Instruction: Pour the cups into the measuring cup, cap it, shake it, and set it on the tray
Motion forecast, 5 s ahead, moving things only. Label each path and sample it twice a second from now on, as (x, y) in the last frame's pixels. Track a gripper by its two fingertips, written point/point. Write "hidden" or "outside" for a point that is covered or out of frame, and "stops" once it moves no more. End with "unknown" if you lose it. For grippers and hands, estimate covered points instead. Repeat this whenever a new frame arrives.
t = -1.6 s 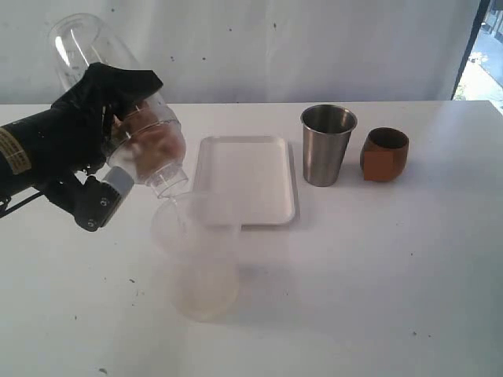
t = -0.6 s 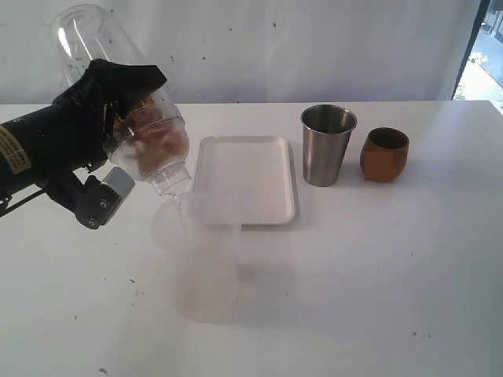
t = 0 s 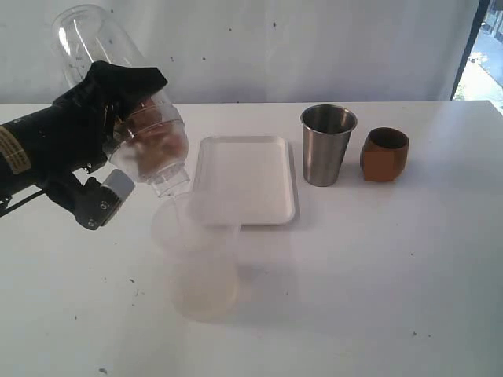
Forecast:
clear plastic shaker with brown pieces: (123, 101) (123, 101) (123, 101) (123, 101) (123, 101) (117, 89) (106, 69) (96, 49) (130, 51) (164, 54) (206, 79)
robot's left gripper: (162, 79)/(136, 120) (162, 79)/(136, 120) (162, 79)/(136, 120) (162, 79)/(136, 120) (162, 79)/(136, 120) (162, 79)/(136, 120) (153, 70)/(144, 128) (89, 40)/(149, 56) (122, 60)/(175, 75) (145, 69)/(192, 83) (201, 67)/(237, 80)

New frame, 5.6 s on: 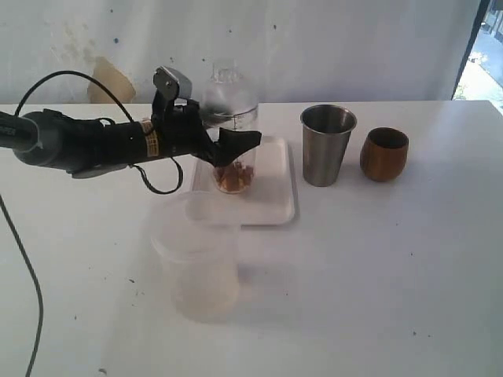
clear plastic shaker with brown pieces: (230, 126) (236, 137) stops
robot's left gripper: (233, 114)/(259, 137) (240, 123)/(263, 150) (240, 114)/(267, 147) (219, 109)/(241, 141) (195, 114)/(212, 146) (130, 90)/(146, 111) (29, 53)/(78, 75) (19, 38)/(61, 63) (36, 53)/(63, 84) (5, 54)/(11, 55) outside

